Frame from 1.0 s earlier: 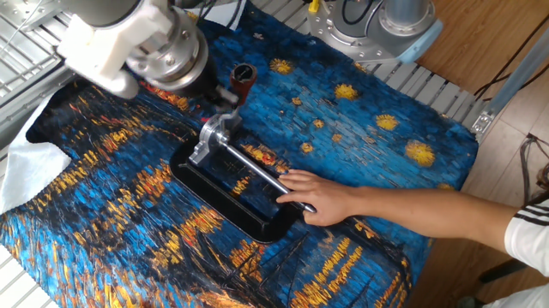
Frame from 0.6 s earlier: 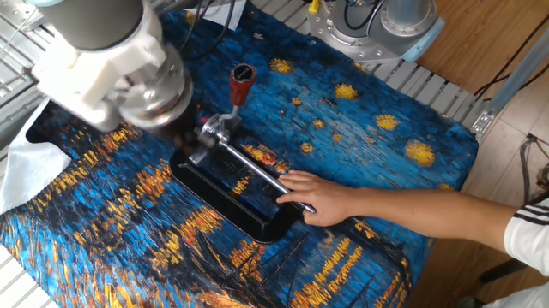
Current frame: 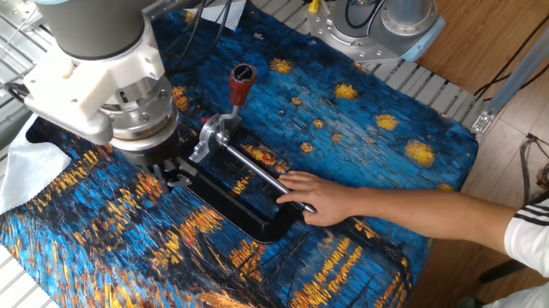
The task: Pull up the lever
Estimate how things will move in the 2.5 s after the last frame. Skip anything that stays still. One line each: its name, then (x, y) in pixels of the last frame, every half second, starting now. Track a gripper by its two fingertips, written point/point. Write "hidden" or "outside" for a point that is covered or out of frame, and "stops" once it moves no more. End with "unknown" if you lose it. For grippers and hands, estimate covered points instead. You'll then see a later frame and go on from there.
robot gripper: (167, 192)/(195, 174) (160, 194)/(189, 176) (153, 192)/(181, 179) (157, 193)/(180, 183) stops

